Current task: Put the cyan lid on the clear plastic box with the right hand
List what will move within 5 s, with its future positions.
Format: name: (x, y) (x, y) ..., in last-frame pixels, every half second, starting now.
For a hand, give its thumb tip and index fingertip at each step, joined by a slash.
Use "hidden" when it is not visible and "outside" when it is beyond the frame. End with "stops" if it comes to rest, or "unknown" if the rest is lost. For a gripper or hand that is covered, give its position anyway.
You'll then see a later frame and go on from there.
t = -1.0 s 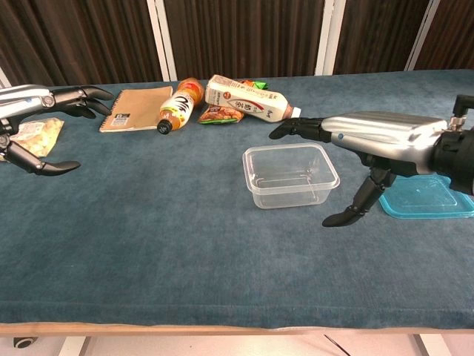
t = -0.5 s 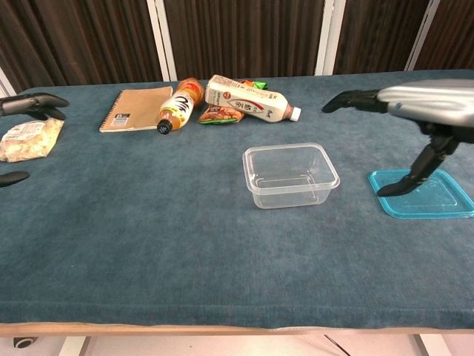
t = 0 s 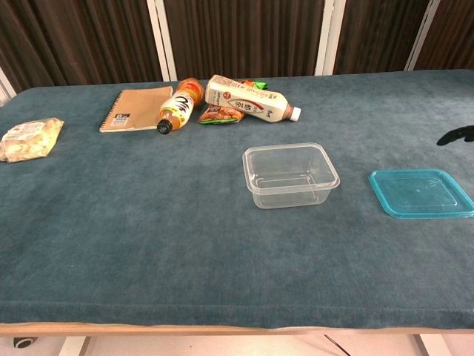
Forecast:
cyan plastic lid: (423, 194) (423, 194) (423, 194) (423, 192) (419, 180) (384, 152) (326, 136) (296, 154) (291, 158) (290, 162) (289, 165)
right hand: (473, 211)/(438, 143) (458, 216)/(411, 162) (441, 219)/(396, 166) (438, 219)/(396, 166) (431, 207)/(393, 153) (396, 180)/(362, 124) (339, 166)/(306, 108) (309, 184)/(278, 126) (303, 187)/(274, 131) (302, 190)/(272, 135) (305, 191)/(274, 135)

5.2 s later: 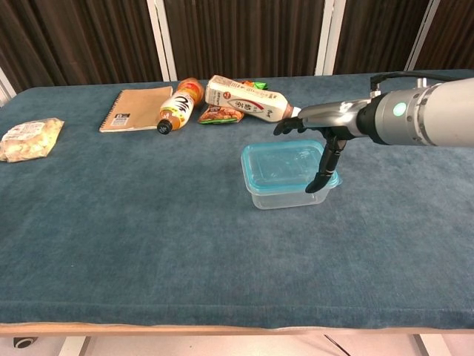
right hand: (307, 191)/(275, 133) (330, 159)/(304, 136) (321, 151)/(305, 148) (311, 149)/(297, 149) (293, 146)/(278, 144) (273, 154)/(259, 151) (273, 159)/(259, 156) (283, 162)/(265, 159) (298, 173)/(274, 168) (300, 183)/(277, 179) (300, 188)/(276, 183)

